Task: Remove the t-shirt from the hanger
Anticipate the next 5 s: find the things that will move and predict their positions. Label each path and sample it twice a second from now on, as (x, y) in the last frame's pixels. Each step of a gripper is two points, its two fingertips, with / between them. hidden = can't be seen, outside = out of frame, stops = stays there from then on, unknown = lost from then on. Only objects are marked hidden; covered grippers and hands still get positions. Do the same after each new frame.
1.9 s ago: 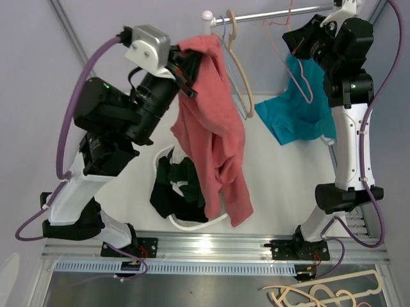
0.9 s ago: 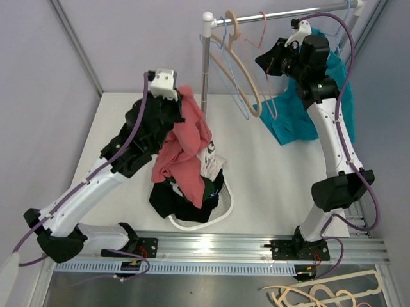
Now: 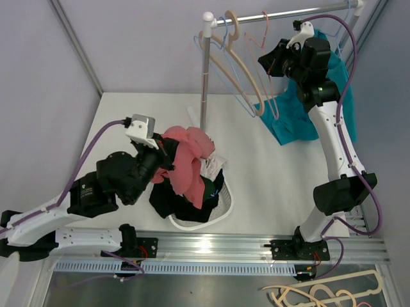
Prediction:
red t-shirt: (186, 162) (190, 166) (193, 173) (190, 171) stops
teal t-shirt: (310, 97) (310, 97) (310, 97) (310, 97) (310, 95) (309, 95) (309, 95) (309, 95) (307, 95) (307, 88) (300, 94)
light blue wire hanger: (336, 50) (336, 50) (337, 50) (335, 49) (335, 49) (335, 49) (335, 49) (336, 49) (341, 48) (339, 42) (323, 53)
robot's left gripper: (180, 137)/(180, 137) (191, 161)/(191, 161) (209, 187)/(209, 187) (198, 177)/(208, 178) (174, 151)/(198, 153) (169, 133)/(194, 136) (173, 128)/(198, 133) (174, 130)/(200, 135) (177, 131)/(202, 136) (170, 132)/(195, 136) (186, 135)/(212, 147)
robot's right gripper: (260, 60)/(260, 60) (260, 61)/(260, 61) (262, 62)/(262, 62) (262, 65)/(264, 65) (286, 50)/(298, 51) (322, 44)/(343, 46) (328, 49)/(347, 50) (331, 47)/(342, 48) (336, 47)/(336, 47) (337, 35)/(337, 35) (318, 46)/(318, 46)

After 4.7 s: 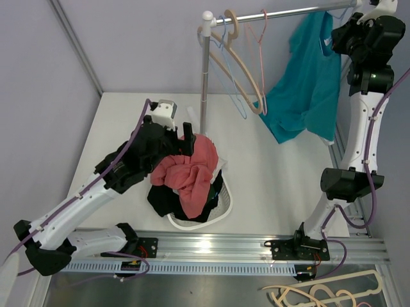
teal t-shirt: (307, 85) (297, 103) (294, 120) (294, 128) (294, 126) (297, 121) (296, 150) (294, 150) (289, 136) (284, 126) (282, 133)
light blue wire hanger: (338, 40) (326, 58) (334, 67) (333, 73) (331, 73) (331, 72) (323, 78) (320, 71) (320, 76) (323, 92) (328, 108)
robot's left gripper: (170, 132)/(195, 137) (207, 140)/(232, 157) (248, 157)/(270, 180) (270, 175)/(285, 204) (285, 158)/(300, 187) (304, 155)/(305, 157) (304, 196)/(304, 196) (296, 211)/(296, 211) (282, 186)/(282, 186) (296, 138)/(296, 138) (289, 160)/(289, 160)
robot's right gripper: (334, 32)/(334, 32) (316, 48)/(316, 48) (327, 67)/(327, 67) (327, 69)/(327, 69) (328, 70)/(328, 70) (326, 70)/(326, 70) (318, 70)/(318, 70) (319, 60)/(319, 60) (313, 61)/(313, 61) (318, 82)/(318, 82) (324, 87)/(324, 87)

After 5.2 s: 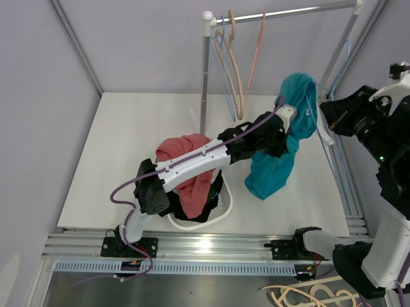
red t-shirt: (188, 172) (188, 172) (188, 172) (188, 172) (188, 172) (188, 172) (188, 172) (188, 172) (188, 173) (189, 174) (199, 181)
teal t-shirt: (283, 136) (269, 153) (273, 174) (262, 180) (230, 142) (164, 105) (165, 115) (168, 118) (175, 144) (185, 162) (200, 173)
pink wire hanger: (254, 64) (254, 64) (254, 64) (256, 64) (256, 64) (255, 64) (256, 64) (257, 64) (259, 64) (260, 65) (263, 64)
light blue wire hanger: (331, 119) (333, 133) (312, 104) (309, 71) (302, 59) (298, 48) (289, 55) (284, 59) (284, 58) stops
white laundry basket: (193, 187) (193, 187) (193, 187) (193, 187) (193, 187) (193, 187) (193, 187) (193, 187) (193, 187) (193, 187) (203, 192)
pile of dark and white clothes: (186, 189) (186, 189) (186, 189) (186, 189) (186, 189) (186, 189) (186, 189) (186, 189) (186, 189) (186, 189) (194, 193)
robot's left gripper: (284, 148)/(284, 148) (279, 109)/(279, 109) (294, 154)/(294, 154) (283, 146)/(283, 146) (236, 90)/(236, 90) (144, 31)/(144, 31) (157, 40)/(157, 40) (151, 46)/(151, 46) (175, 94)/(175, 94) (174, 146)/(174, 146) (194, 173)/(194, 173)
robot's right gripper: (323, 103)/(323, 103) (326, 118)/(326, 118) (306, 94)/(306, 94) (306, 59)/(306, 59) (296, 46)/(296, 46) (295, 36)/(295, 36) (283, 51)/(283, 51) (284, 59)/(286, 59) (294, 50)/(309, 53) (312, 49)/(332, 53) (308, 63)/(328, 66)

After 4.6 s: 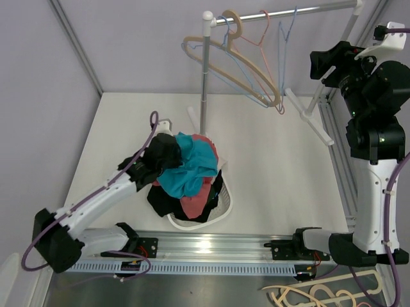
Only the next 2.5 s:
red t-shirt: (189, 175) (203, 183) stops
teal t-shirt: (188, 166) (205, 175) (199, 174) stops
light blue wire hanger: (284, 59) (288, 59) (289, 56) (292, 54) stops
white laundry basket: (193, 187) (206, 194) stops
pile of dark and white clothes: (186, 189) (197, 195) stops
robot's left gripper: (179, 156)/(179, 156) (198, 175)/(198, 175) (180, 168)/(182, 167) (163, 164)/(177, 164) (139, 153)/(163, 154) (127, 155)/(152, 159)
robot's right gripper: (314, 52)/(334, 56) (304, 66)/(324, 69) (302, 68)/(321, 71) (299, 70)/(318, 73) (286, 92)/(310, 95) (299, 134)/(324, 135)

